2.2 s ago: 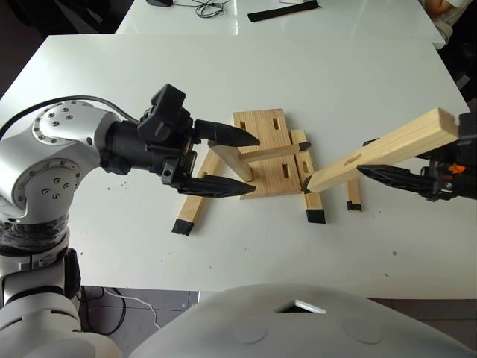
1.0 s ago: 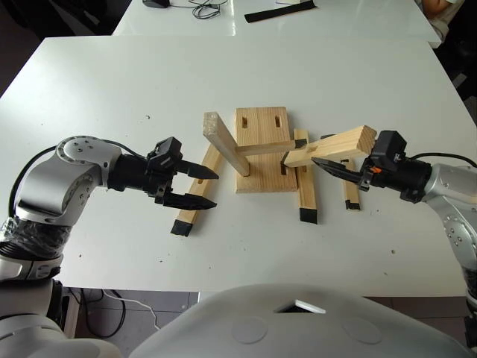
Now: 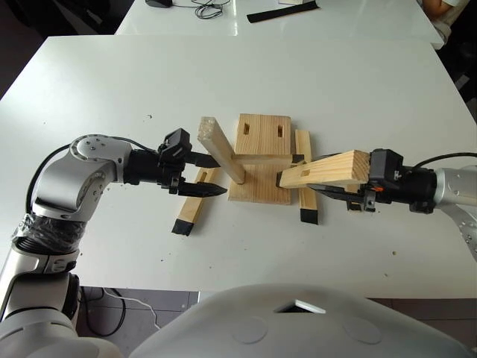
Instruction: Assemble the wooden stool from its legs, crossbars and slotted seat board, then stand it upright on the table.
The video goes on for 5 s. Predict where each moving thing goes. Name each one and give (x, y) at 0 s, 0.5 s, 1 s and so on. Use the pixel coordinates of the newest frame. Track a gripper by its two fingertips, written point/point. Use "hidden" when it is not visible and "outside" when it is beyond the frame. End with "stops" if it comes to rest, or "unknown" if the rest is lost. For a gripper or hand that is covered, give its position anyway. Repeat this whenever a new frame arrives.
slotted wooden seat board: (262, 158) (266, 166) (263, 168) (261, 169) (259, 167) (257, 167) (253, 172) (251, 174) (254, 176) (256, 175) (259, 173)
wooden stool leg: (221, 150) (215, 159) (213, 166) (217, 164) (217, 162) (214, 165) (206, 175) (202, 176) (202, 177) (207, 176) (211, 172)
short wooden crossbar: (268, 159) (265, 172) (265, 174) (268, 173) (265, 170) (261, 172) (256, 180) (251, 182) (253, 186) (257, 184) (260, 181)
wooden stool leg: (325, 171) (330, 176) (325, 171) (322, 164) (317, 160) (311, 161) (306, 170) (302, 174) (304, 182) (308, 179) (311, 177)
left gripper: (225, 164)/(227, 190) (226, 165)/(227, 190) (230, 166)/(233, 191) (238, 166)/(240, 193) (236, 164)/(240, 189) (231, 168)/(235, 193) (223, 183)/(225, 208) (221, 185)/(224, 210) (222, 185)/(225, 209) (227, 188)/(233, 210) (230, 184)/(237, 205)
right gripper: (312, 159)/(306, 185) (317, 166)/(313, 192) (310, 162)/(309, 187) (305, 157)/(306, 181) (300, 154)/(303, 178) (295, 156)/(298, 179) (289, 164)/(292, 188) (286, 170)/(288, 194) (301, 179)/(298, 203) (338, 148)/(324, 181) (320, 119)/(302, 151)

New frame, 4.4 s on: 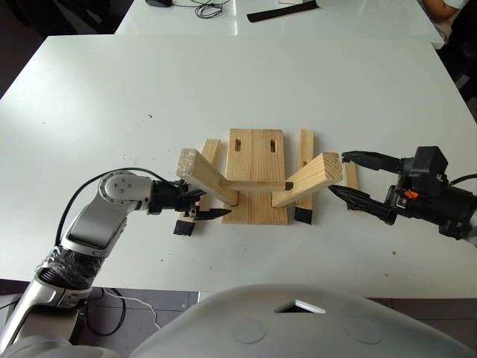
slotted wooden seat board: (256, 175) (258, 173) (260, 171) stops
wooden stool leg: (206, 177) (210, 173) (213, 169) (217, 166) stops
short wooden crossbar: (256, 185) (259, 182) (262, 179) (266, 177) (270, 176) (270, 176) (270, 176) (270, 176) (270, 176) (266, 178) (265, 175)
wooden stool leg: (308, 180) (311, 177) (314, 175) (317, 172) (321, 169) (321, 169) (321, 169) (321, 169) (321, 169) (317, 171) (313, 168)
wooden leg with black tip: (198, 186) (198, 186) (198, 186) (198, 186) (198, 186) (198, 186) (196, 186) (187, 185) (178, 184) stops
wooden leg with black tip: (305, 176) (305, 176) (305, 176) (305, 176) (306, 176) (307, 176) (313, 177) (335, 181) (356, 184) (361, 185) (361, 185)
short wooden crossbar: (352, 184) (352, 184) (352, 184) (352, 184) (352, 184) (352, 184) (356, 185) (364, 187) (372, 189) stops
left gripper: (227, 189)/(232, 211) (230, 185)/(236, 206) (232, 181)/(240, 201) (234, 178)/(242, 198) (231, 170)/(239, 192) (225, 141)/(236, 164) (215, 160)/(223, 180) (211, 156)/(219, 176) (206, 152)/(214, 172) (233, 133)/(239, 156) (259, 118)/(264, 143)
right gripper: (341, 154)/(328, 187) (323, 125)/(306, 157) (305, 95)/(284, 128) (317, 57)/(292, 86) (402, 26)/(375, 41) (323, 137)/(303, 144) (318, 155)/(299, 165) (331, 160)/(312, 172) (344, 165)/(324, 180) (315, 190)/(301, 211) (287, 208)/(279, 233)

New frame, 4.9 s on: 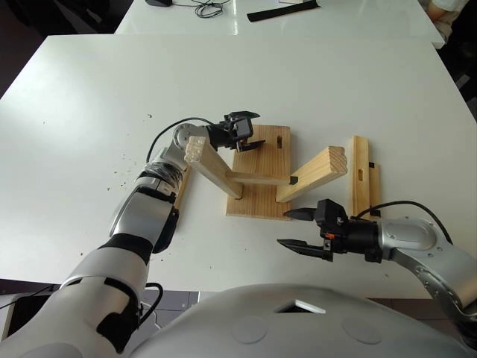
slotted wooden seat board: (262, 171) (260, 166) (259, 160) (259, 157) (259, 155) (260, 153) (263, 157) (262, 163) (256, 168) (258, 170) (259, 173)
wooden stool leg: (212, 167) (244, 163) (275, 159) (298, 154) (306, 148) (314, 141) (322, 115) (321, 99) (313, 99) stops
short wooden crossbar: (262, 179) (277, 161) (293, 143) (303, 131) (304, 125) (305, 119) (297, 104) (286, 98) (277, 101) (274, 104) (272, 106)
wooden stool leg: (313, 174) (315, 146) (316, 118) (316, 98) (314, 93) (311, 87) (281, 78) (255, 77) (243, 81) (240, 85) (237, 89)
left gripper: (260, 116)/(265, 141) (254, 126)/(258, 151) (247, 136)/(252, 162) (242, 137)/(246, 162) (237, 124)/(242, 149) (232, 111)/(239, 136) (238, 128)/(242, 154) (233, 136)/(236, 162) (215, 122)/(220, 148) (217, 131)/(223, 158) (219, 140)/(227, 168)
right gripper: (283, 214)/(277, 240) (301, 182)/(289, 203) (319, 150)/(301, 166) (323, 138)/(303, 151) (307, 156)/(289, 170) (290, 174)/(275, 189) (298, 170)/(282, 182) (311, 159)/(294, 171) (316, 155)/(299, 168) (319, 161)/(302, 174) (321, 167)/(305, 180)

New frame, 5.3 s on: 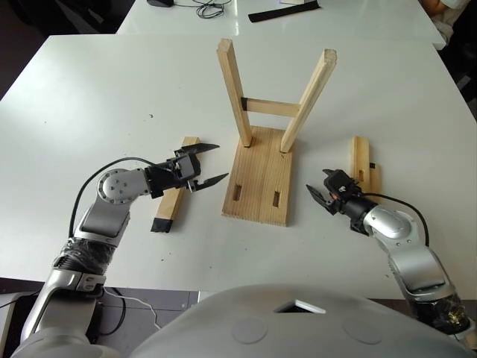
left gripper: (220, 146)/(229, 174) (167, 146)/(189, 160) (180, 142)/(203, 154) (177, 148)/(201, 157) (175, 154)/(200, 160) (175, 158)/(200, 163) (177, 159)/(202, 164) (179, 160)/(205, 166) (180, 159)/(205, 165) (180, 157)/(205, 163) (180, 155)/(205, 161)
right gripper: (323, 170)/(306, 184) (386, 141)/(359, 149) (401, 163)/(374, 168) (400, 165)/(374, 170) (399, 167)/(373, 172) (397, 170)/(372, 175) (394, 174)/(369, 179) (391, 178)/(367, 183) (389, 181)/(367, 185) (387, 183)/(368, 187) (385, 186)/(368, 189)

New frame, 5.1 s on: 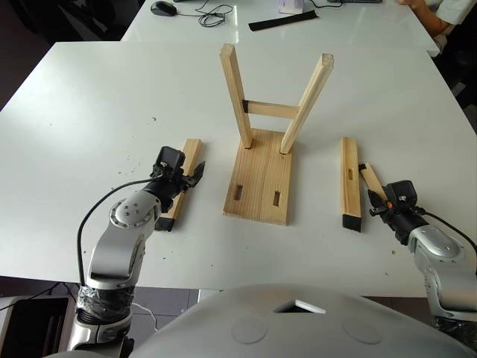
short wooden crossbar: (376, 187) (383, 129) (379, 82) (330, 84) (302, 109) (294, 117) (292, 122) (292, 123) (231, 136) (157, 151) (157, 157)
left gripper: (180, 154)/(205, 161) (182, 105)/(210, 118) (199, 66)/(228, 87) (272, 66)/(294, 105) (307, 86)/(324, 134) (315, 98)/(325, 134) (318, 103)/(323, 124) (314, 105)/(320, 123) (253, 122)/(256, 139) (176, 142)/(177, 159) (175, 149)/(177, 165)
right gripper: (385, 186)/(368, 189) (392, 128)/(375, 132) (388, 82)/(373, 89) (340, 82)/(332, 99) (309, 104)/(306, 125) (301, 111)/(298, 132) (300, 114)/(295, 138) (296, 117)/(292, 139) (315, 126)/(306, 148) (341, 136)/(325, 158) (336, 140)/(320, 162)

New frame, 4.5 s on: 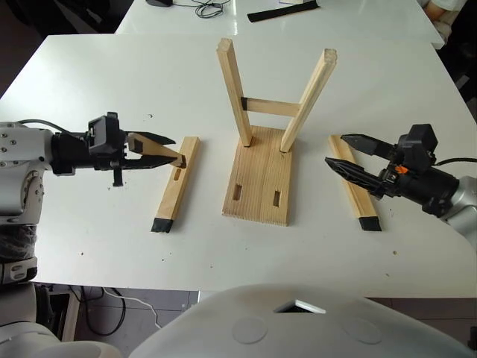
wooden leg with black tip: (177, 183) (179, 184) (181, 185) (182, 186) (183, 186) (185, 186) (188, 186) (190, 186) (193, 186) stops
short wooden crossbar: (157, 151) (157, 157) (158, 163) (156, 173) (150, 189) (143, 206) (151, 195) (159, 173) (166, 168) (172, 166) (176, 166)
left gripper: (176, 142)/(177, 159) (175, 149)/(177, 165) (175, 156)/(176, 170) (172, 167)/(173, 181) (168, 184)/(166, 198) (163, 202)/(159, 216) (170, 190)/(167, 205) (177, 167)/(176, 181) (183, 162)/(183, 175) (188, 160)/(188, 174) (192, 160)/(192, 173)
right gripper: (341, 136)/(325, 158) (336, 140)/(320, 162) (331, 143)/(316, 165) (328, 146)/(313, 167) (328, 147)/(313, 168) (328, 148)/(312, 168) (327, 146)/(312, 168) (325, 145)/(311, 167) stops

